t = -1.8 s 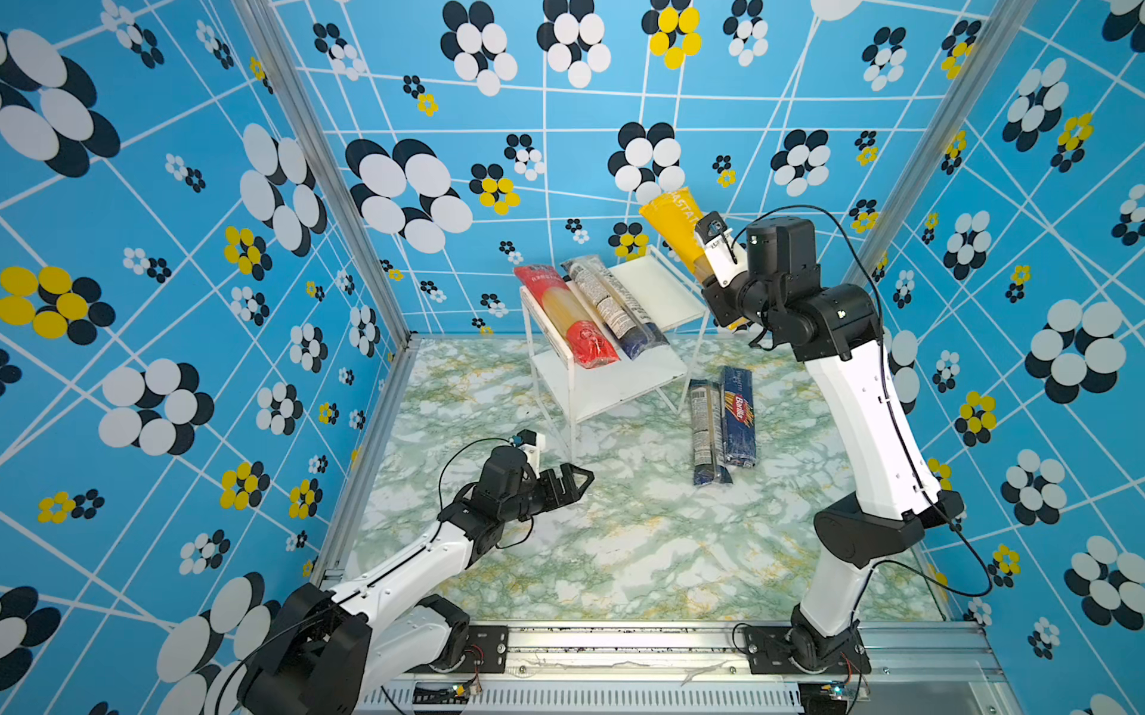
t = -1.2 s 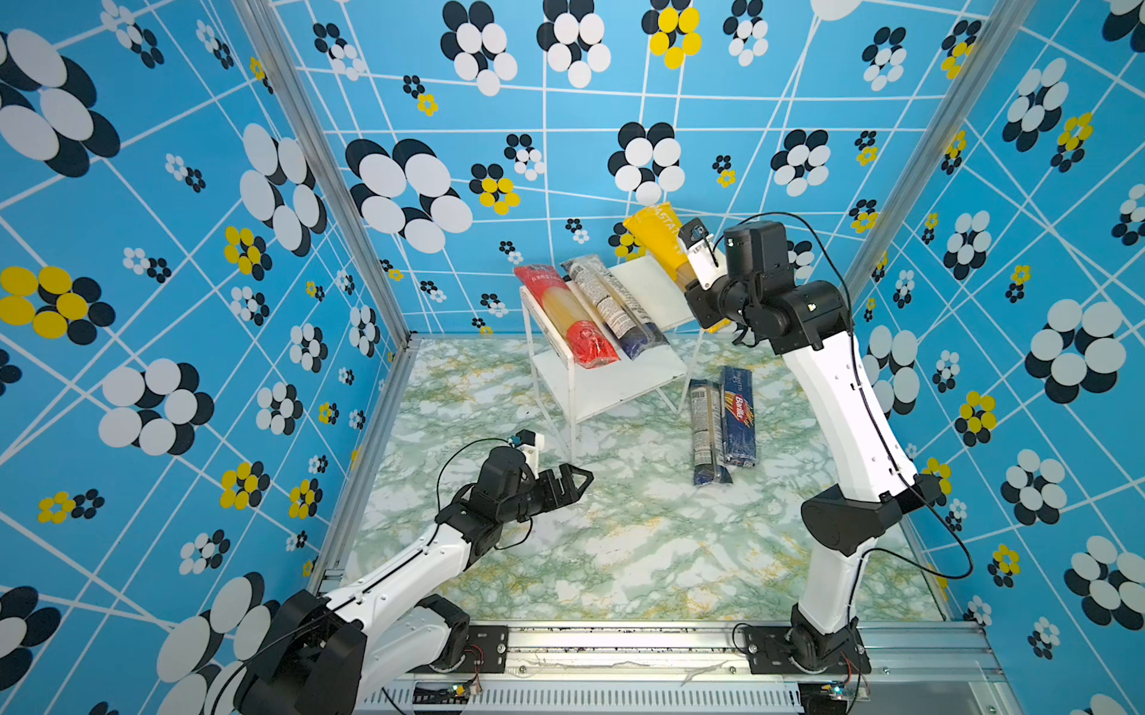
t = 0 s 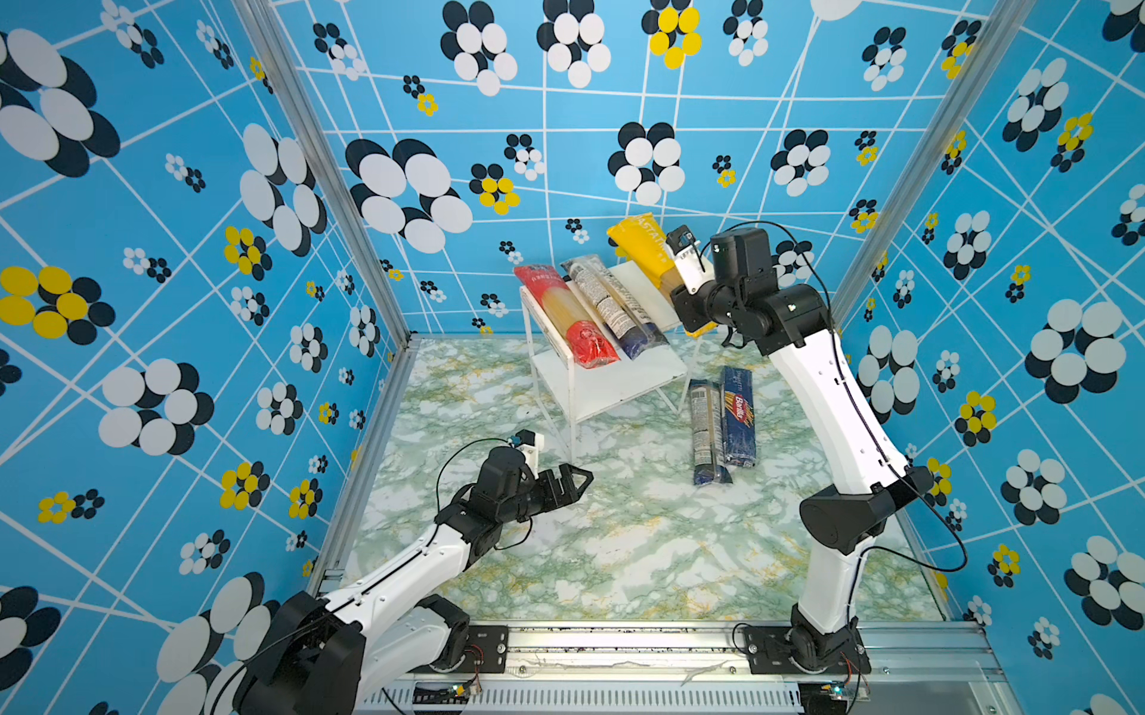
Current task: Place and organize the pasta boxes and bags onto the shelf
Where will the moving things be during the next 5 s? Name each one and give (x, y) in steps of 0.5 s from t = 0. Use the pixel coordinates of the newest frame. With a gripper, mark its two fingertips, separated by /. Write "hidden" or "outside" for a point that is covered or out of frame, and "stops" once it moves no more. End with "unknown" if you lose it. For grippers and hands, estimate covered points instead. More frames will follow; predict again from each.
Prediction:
robot's right gripper: (674, 294)/(689, 284) (670, 296)/(686, 286) (670, 297)/(686, 287) (665, 302)/(680, 293) (664, 301)/(680, 292) (664, 301)/(681, 292) (662, 301)/(681, 290) (662, 300)/(682, 289) (659, 295)/(684, 282) (659, 287)/(688, 271) (684, 291)/(721, 272)

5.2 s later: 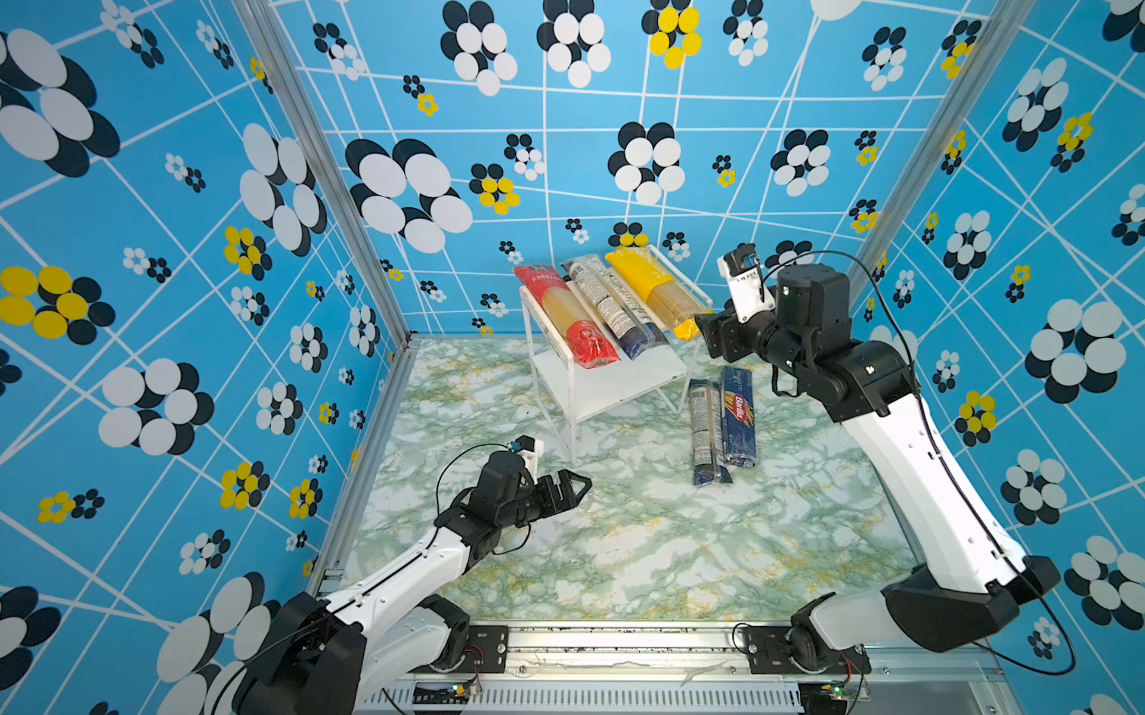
robot's right gripper: (697, 319)/(738, 299) (716, 391)/(762, 378) (710, 445)/(757, 439) (699, 460)/(743, 458) (694, 461)/(737, 462) (693, 464)/(734, 468) (686, 465)/(724, 470) (690, 451)/(727, 458) (686, 445)/(723, 452) (673, 460)/(705, 463) (669, 463)/(704, 468)

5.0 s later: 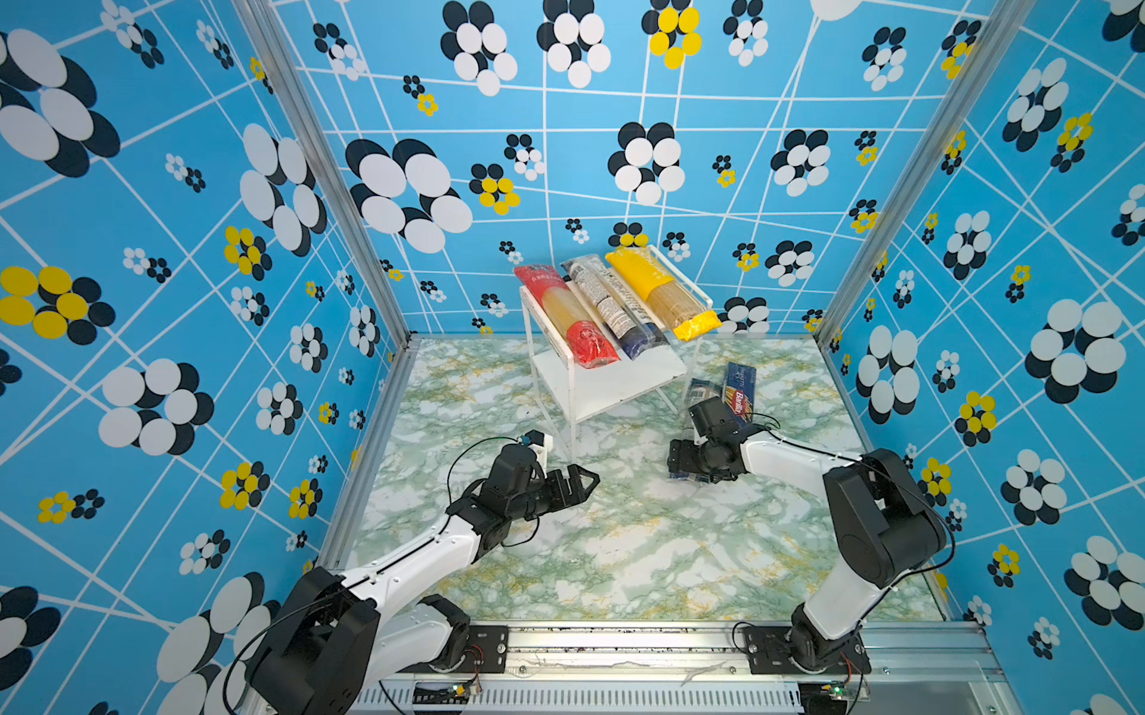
robot's right gripper: (669, 463)/(704, 468) (673, 458)/(710, 468) (678, 453)/(717, 465) (679, 450)/(715, 462) (683, 450)/(712, 459) stops

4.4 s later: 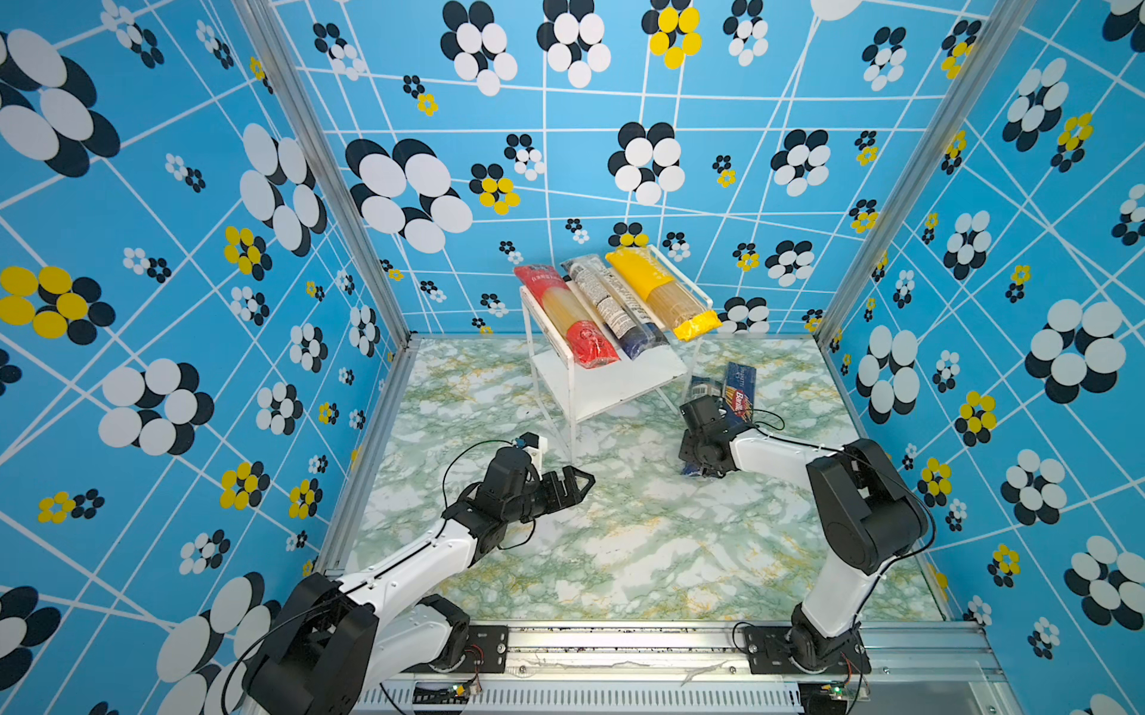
clear spaghetti bag with navy ends: (701, 427) (701, 429) (700, 432) (698, 439) (698, 452) (699, 473) (703, 489) (708, 503) (710, 502) (710, 490) (710, 482)
robot's right gripper: (690, 449)/(706, 454) (691, 449)/(705, 453) (689, 454)/(702, 457) (688, 465)/(701, 468) (688, 479)/(701, 482) (693, 502)/(705, 505) (697, 522)/(709, 525) (707, 537)/(720, 537) (716, 534)/(729, 534) (718, 520)/(731, 519) (722, 513)/(735, 511)

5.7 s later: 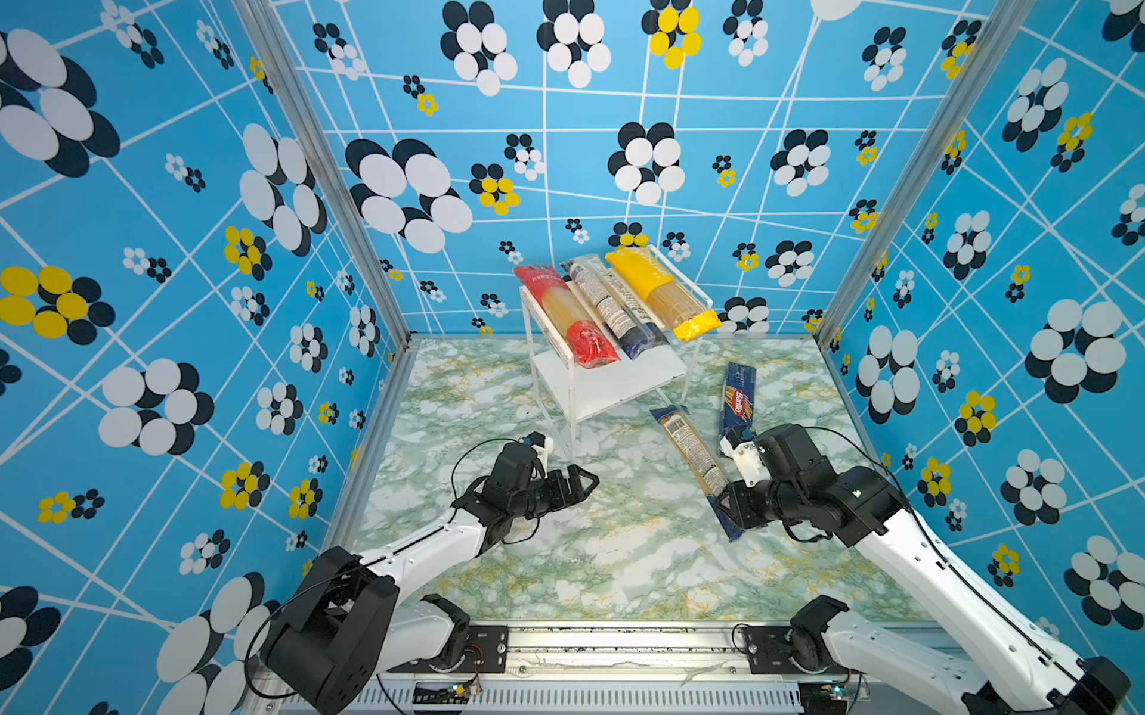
clear spaghetti bag with navy ends: (705, 472) (689, 463) (673, 454) (660, 438) (647, 419) (638, 406) (631, 398) (624, 390) (617, 382) (612, 375) (606, 370)
robot's right gripper: (716, 503)/(729, 499) (702, 495)/(713, 492) (687, 488)/(698, 486) (670, 470)/(679, 470) (656, 452)/(664, 453) (643, 439)/(650, 440) (635, 433)/(642, 435) (628, 422)/(634, 425) (621, 413)/(627, 416) (617, 407)/(623, 410) (610, 401)/(616, 404)

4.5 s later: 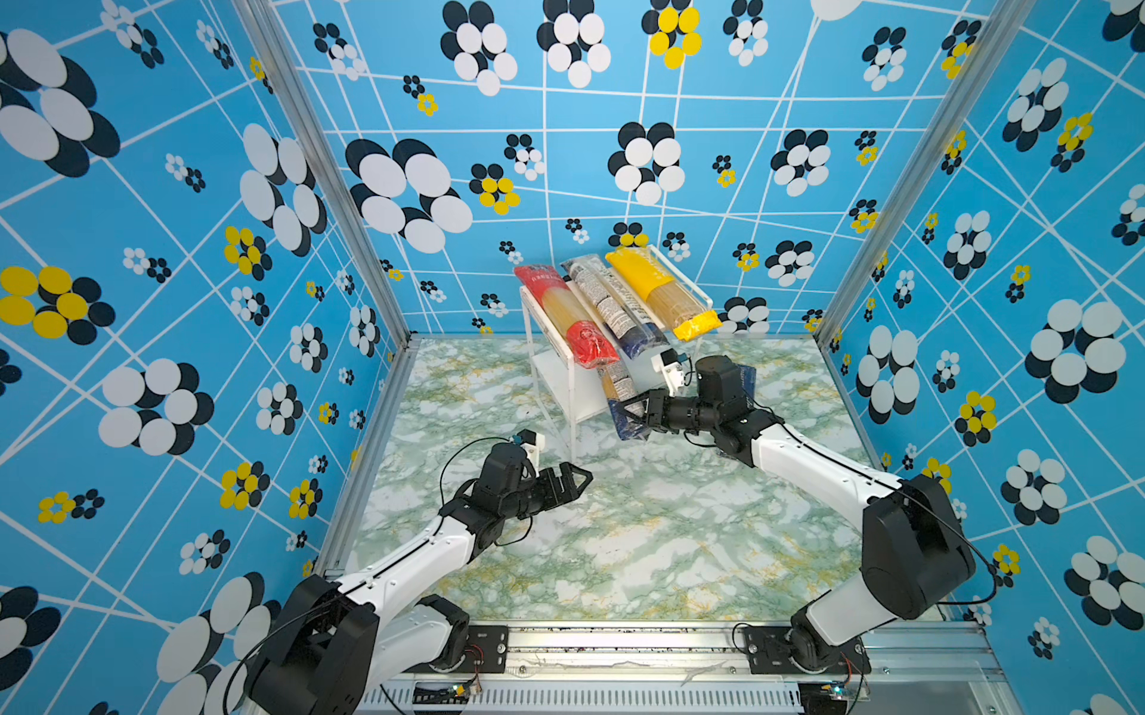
clear spaghetti bag with navy ends: (612, 375) (606, 370) (602, 366) (600, 365) (596, 367) (592, 367) (590, 366) (590, 367) (587, 372) (583, 380) (581, 383)

